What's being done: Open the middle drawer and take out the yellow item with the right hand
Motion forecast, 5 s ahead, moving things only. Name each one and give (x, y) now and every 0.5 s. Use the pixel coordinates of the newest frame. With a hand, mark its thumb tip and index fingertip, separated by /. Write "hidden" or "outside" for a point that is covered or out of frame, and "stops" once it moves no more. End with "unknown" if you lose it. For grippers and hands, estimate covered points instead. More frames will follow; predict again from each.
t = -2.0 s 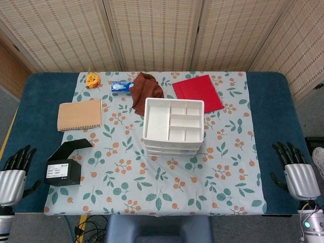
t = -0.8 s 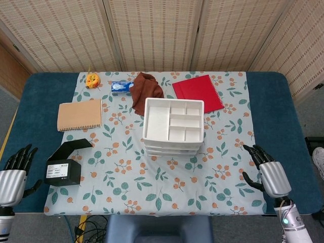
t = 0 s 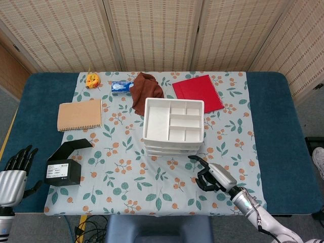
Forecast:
clear plastic drawer: (173, 136) (173, 136) (173, 136) (172, 135) (172, 135) (172, 138) (172, 141) (172, 142) (172, 142) (172, 142) (172, 151)
small yellow toy: hidden hidden hidden hidden hidden (182, 145) (183, 146) (183, 147) (183, 147) (183, 147) (183, 155)
black round cap: hidden hidden hidden hidden hidden (173, 148) (173, 150) (174, 151) (174, 151) (174, 151) (173, 160)
silver bead chain: hidden hidden hidden hidden hidden hidden (158, 146) (158, 146) (158, 146) (158, 146) (158, 155)
left robot hand: (41, 181)/(37, 149) (42, 181)/(38, 148) (42, 179)/(38, 147) (41, 179)/(38, 146) (41, 179)/(38, 146) (41, 179)/(39, 146) (43, 179)/(40, 147) (44, 179)/(42, 146) (46, 179)/(44, 147) stops
right robot hand: (196, 180)/(188, 157) (179, 173)/(171, 152) (174, 170)/(167, 148) (171, 167)/(164, 147) (170, 166)/(162, 148) (171, 169)/(162, 152) (174, 176)/(166, 157) (178, 185)/(167, 163) (190, 175)/(179, 152) (191, 170)/(180, 151) (191, 179)/(179, 164)

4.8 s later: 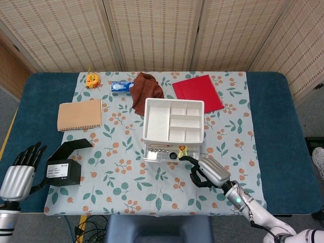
clear plastic drawer: (172, 147) (172, 156) stops
small yellow toy: (183, 151) (182, 161) (183, 163) (183, 164) (183, 164) (183, 164) hidden hidden hidden hidden hidden
black round cap: (173, 156) (172, 166) stops
silver bead chain: (158, 150) (157, 161) stops
short wooden pencil: (160, 145) (159, 154) (159, 158) stops
right robot hand: (191, 174)/(179, 159) (192, 186)/(179, 171) (193, 184)/(180, 162) (186, 178)/(175, 156) (175, 168)/(165, 154) (174, 166)/(162, 155) (173, 166)/(162, 158) (175, 167)/(166, 159) (175, 168)/(166, 160) (175, 168)/(166, 160) (174, 165)/(167, 158)

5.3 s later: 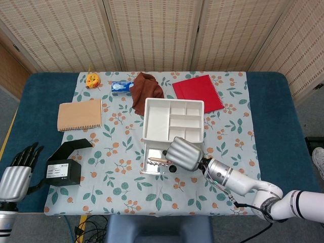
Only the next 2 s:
small yellow toy: hidden (212, 155) (219, 162) (204, 164) (196, 165)
left robot hand: (45, 179)/(43, 146) (50, 177)/(49, 144) (52, 175)/(51, 143) stops
right robot hand: (172, 162)/(165, 154) (207, 159)/(199, 148) (220, 167)/(215, 155) (217, 171)/(206, 153) (242, 166)/(235, 143)

